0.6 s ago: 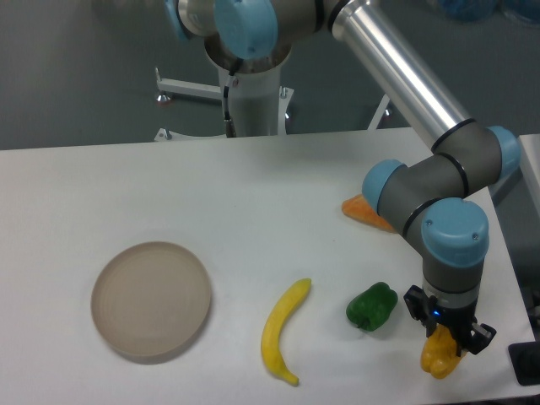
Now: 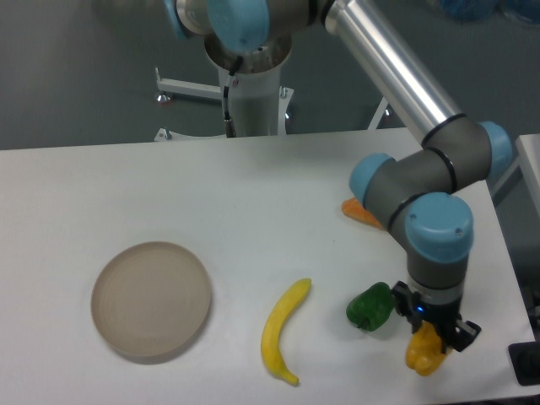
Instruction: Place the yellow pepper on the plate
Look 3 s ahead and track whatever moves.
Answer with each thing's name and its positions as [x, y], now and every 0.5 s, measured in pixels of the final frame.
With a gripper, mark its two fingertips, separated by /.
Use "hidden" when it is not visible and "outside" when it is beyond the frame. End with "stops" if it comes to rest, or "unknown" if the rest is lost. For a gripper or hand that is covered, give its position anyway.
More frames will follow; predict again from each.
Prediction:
yellow pepper: [426, 348] [347, 311] [267, 281] [194, 277] [156, 280] [146, 281] [144, 283]
robot gripper: [416, 329]/[446, 348] [335, 292]/[365, 308] [254, 263]/[284, 276] [180, 261]/[209, 273] [142, 265]/[171, 275] [133, 267]/[160, 276] [128, 268]/[163, 279]

